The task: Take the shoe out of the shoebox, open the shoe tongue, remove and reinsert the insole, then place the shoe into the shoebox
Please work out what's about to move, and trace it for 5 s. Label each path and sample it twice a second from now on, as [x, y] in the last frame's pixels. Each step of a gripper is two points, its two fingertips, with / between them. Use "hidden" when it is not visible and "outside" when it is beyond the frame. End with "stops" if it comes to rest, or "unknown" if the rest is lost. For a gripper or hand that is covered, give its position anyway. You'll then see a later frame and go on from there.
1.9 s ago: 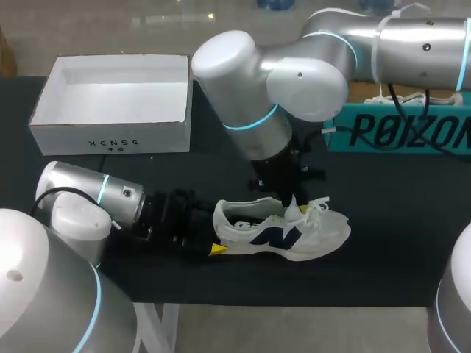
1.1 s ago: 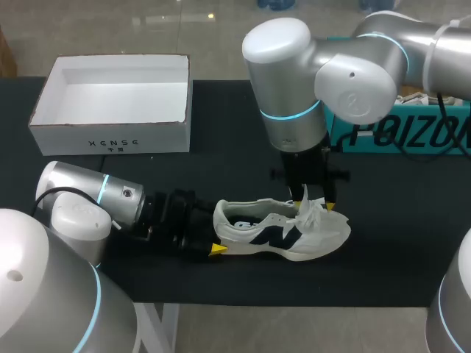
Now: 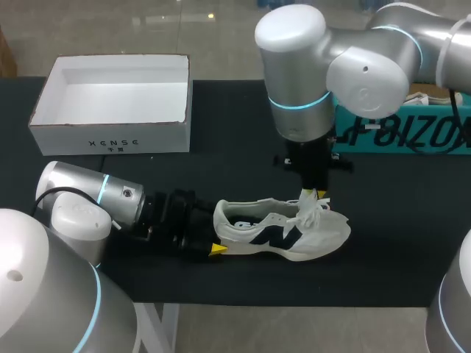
right gripper: [311, 197]/[319, 199] [283, 174]/[320, 174] [266, 166]/[308, 151] [260, 179]/[286, 157] [261, 191]/[268, 170] [260, 193]/[261, 180] [258, 192]/[259, 182] [256, 200]/[258, 190] [258, 212]/[259, 202] [263, 214]/[264, 204] [262, 215]/[264, 205]

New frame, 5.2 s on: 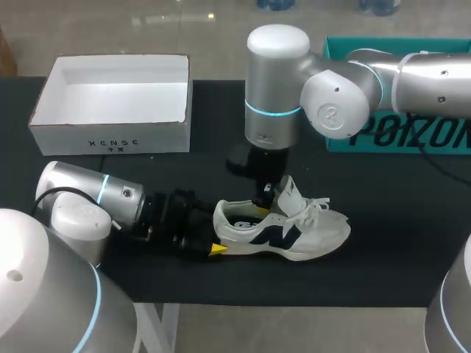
black insole: [282, 232] [282, 232] [282, 232] [282, 232] [282, 232] [282, 232] [282, 230] [283, 228] [285, 223] [273, 214] [256, 192]
right gripper: [262, 215]/[263, 205] [261, 216]/[262, 207] [259, 219]/[261, 210] [260, 229]/[261, 221] [263, 227]/[264, 221] [266, 224]/[266, 220] [267, 219]/[267, 215] [268, 214]/[269, 211] [275, 210]/[276, 207] [264, 197]/[265, 194] [246, 171]/[247, 168]

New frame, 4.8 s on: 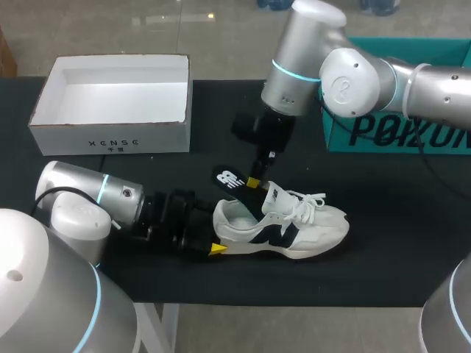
black insole: [261, 207] [249, 169] [242, 146] [241, 143] [244, 136] [256, 136] [261, 128] [266, 107] [279, 94] [293, 82] [298, 76]
right gripper: [251, 187]/[252, 184] [239, 148]/[240, 145] [231, 125]/[233, 122] [229, 122]/[231, 119] [232, 116]/[233, 111] [244, 116]/[246, 111] [251, 108]/[252, 103] [260, 85]/[262, 80] [279, 70]/[280, 67] [297, 55]/[298, 53] [303, 49]/[305, 46]

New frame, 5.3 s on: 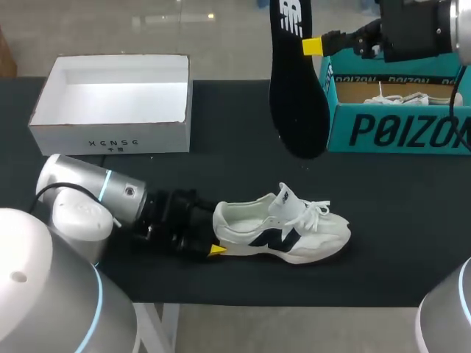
black insole: [297, 75] [297, 74] [297, 74] [297, 74] [302, 69] [308, 61] [311, 55] stops
left gripper: [227, 250]/[230, 213] [219, 253]/[226, 212] [204, 238]/[215, 198] [188, 223]/[203, 185] [186, 220]/[200, 182] [187, 221]/[201, 182] [200, 215]/[214, 177] [227, 207]/[240, 171] [243, 213]/[254, 180] [250, 219]/[261, 192] [254, 214]/[264, 194]
right gripper: [302, 48]/[304, 46] [302, 47]/[304, 46] [302, 47]/[304, 46] [302, 47]/[304, 46] [307, 42]/[309, 41] [314, 33]/[316, 32] [318, 27]/[319, 26] stops

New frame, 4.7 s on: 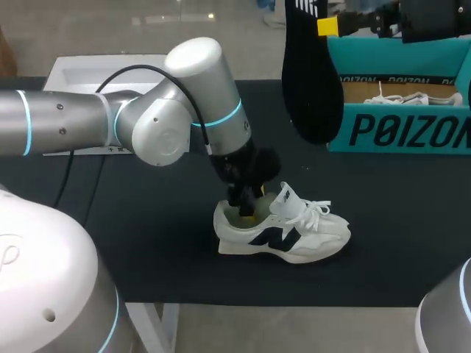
white sneaker: [282, 229] [277, 226] [272, 223] [267, 220] [263, 221] [271, 231] [276, 235] stops
left gripper: [252, 221]/[263, 196] [255, 209]/[265, 192] [258, 196]/[266, 188] [261, 183]/[267, 183] [266, 187]/[274, 188] [277, 198]/[284, 200] [283, 203]/[291, 205] [283, 199]/[307, 197] [266, 179]/[304, 165] [249, 167]/[284, 139] [249, 166]/[272, 124]

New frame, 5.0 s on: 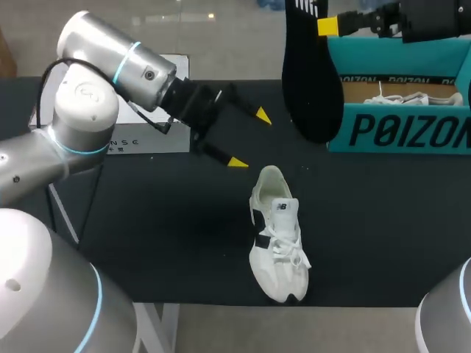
black insole: [311, 56] [311, 56] [311, 56] [311, 56] [311, 56] [320, 57] [339, 96] [340, 132] [328, 124] [315, 117] [297, 122]
left gripper: [249, 166]/[272, 124] [257, 157]/[264, 111] [265, 148]/[260, 99] [270, 142]/[269, 94] [274, 138]/[275, 91] [274, 138]/[275, 91] [274, 138]/[275, 91] [274, 138]/[275, 91] [271, 139]/[272, 94] [270, 140]/[273, 97] [282, 140]/[288, 99]
right gripper: [318, 27]/[319, 26] [318, 27]/[319, 26] [318, 27]/[319, 26] [318, 27]/[319, 26] [318, 27]/[319, 26] [328, 26]/[330, 26] [352, 64]/[353, 66] [353, 103]/[354, 107] [338, 95]/[339, 99] [321, 89]/[322, 92] [297, 93]/[299, 97]

